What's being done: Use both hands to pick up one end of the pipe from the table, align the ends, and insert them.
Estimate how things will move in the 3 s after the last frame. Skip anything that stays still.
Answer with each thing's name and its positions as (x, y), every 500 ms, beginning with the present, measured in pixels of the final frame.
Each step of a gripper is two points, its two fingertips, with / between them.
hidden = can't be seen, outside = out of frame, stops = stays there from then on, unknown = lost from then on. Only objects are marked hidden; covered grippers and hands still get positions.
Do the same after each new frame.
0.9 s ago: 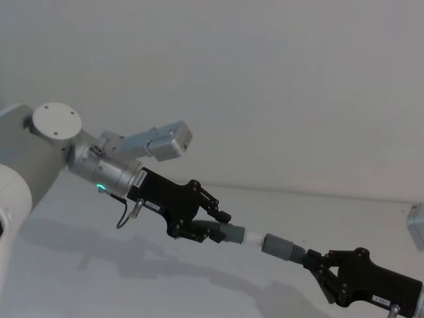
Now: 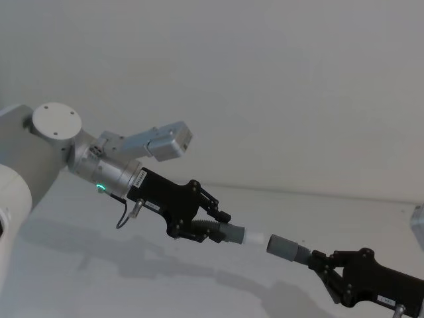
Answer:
gray corrugated pipe with socket: (302, 260) (301, 261) (299, 261) (295, 259) (291, 257) (289, 256) (287, 257)
robot's right gripper: (309, 259)/(310, 257) (309, 259)/(310, 257) (305, 260)/(307, 257) (301, 258)/(303, 255) (298, 257)/(300, 254) (294, 257)/(295, 254) (291, 259)/(293, 256)

